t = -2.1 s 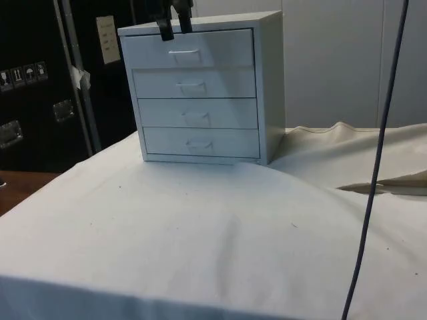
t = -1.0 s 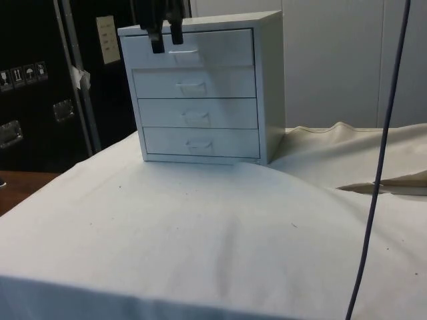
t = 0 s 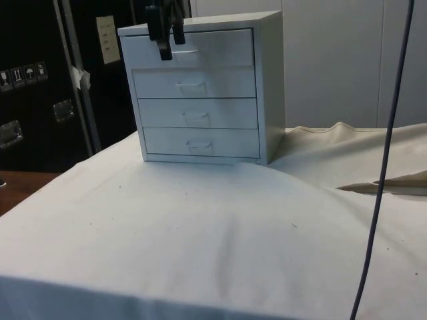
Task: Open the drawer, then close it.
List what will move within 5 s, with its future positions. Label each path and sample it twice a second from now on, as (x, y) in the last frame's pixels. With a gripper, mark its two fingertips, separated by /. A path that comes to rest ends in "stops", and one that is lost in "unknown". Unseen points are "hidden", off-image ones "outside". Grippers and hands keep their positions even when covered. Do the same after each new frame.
white metal drawer with handle: (189, 49) (189, 49) (189, 49) (189, 49) (189, 50) (188, 51) (184, 52) (181, 52) (178, 53) (175, 54) (173, 55)
black robot gripper: (167, 59)/(180, 43) (169, 67)/(181, 48) (173, 69)/(183, 46) (173, 72)/(183, 47) (176, 75)/(184, 51) (179, 70)/(183, 59) (175, 68)/(179, 60) (172, 65)/(174, 60) (168, 66)/(170, 61) (164, 67)/(166, 62) (161, 70)/(163, 65)

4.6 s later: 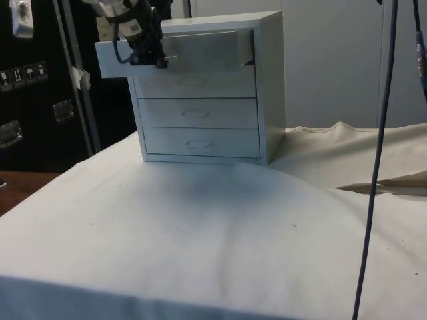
white metal drawer with handle: (175, 54) (173, 55) (171, 56) (170, 57) (169, 59) (170, 59) (173, 65) (175, 69) stops
black robot gripper: (163, 67)/(165, 63) (160, 71)/(162, 66) (158, 73)/(160, 68) (154, 75)/(156, 70) (152, 78)/(155, 69) (149, 86)/(156, 57) (142, 96)/(152, 52) (141, 106)/(151, 61) (143, 116)/(155, 73) (146, 121)/(159, 80) (149, 124)/(161, 83)

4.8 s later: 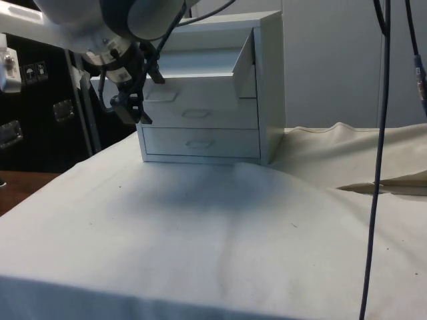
white metal drawer with handle: (175, 69) (175, 69) (175, 69) (175, 69) (175, 69) (175, 69) (175, 66) (175, 61) (177, 53) (181, 51) (184, 51)
black robot gripper: (149, 123)/(161, 83) (148, 125)/(161, 85) (148, 128)/(161, 87) (149, 127)/(161, 91) (156, 117)/(160, 105) (158, 110)/(160, 106) (159, 97)/(161, 94) (161, 84)/(162, 80) (164, 71)/(165, 67) (169, 65)/(170, 61) (174, 66)/(175, 62)

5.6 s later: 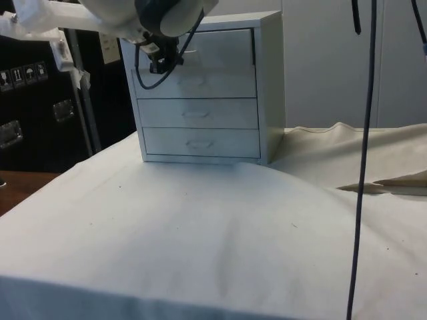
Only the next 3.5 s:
black robot gripper: (180, 64)/(181, 61) (183, 68)/(185, 64) (184, 75)/(186, 71) (182, 83)/(184, 79) (175, 89)/(178, 85) (167, 93)/(176, 77) (158, 96)/(173, 69) (153, 92)/(172, 59)

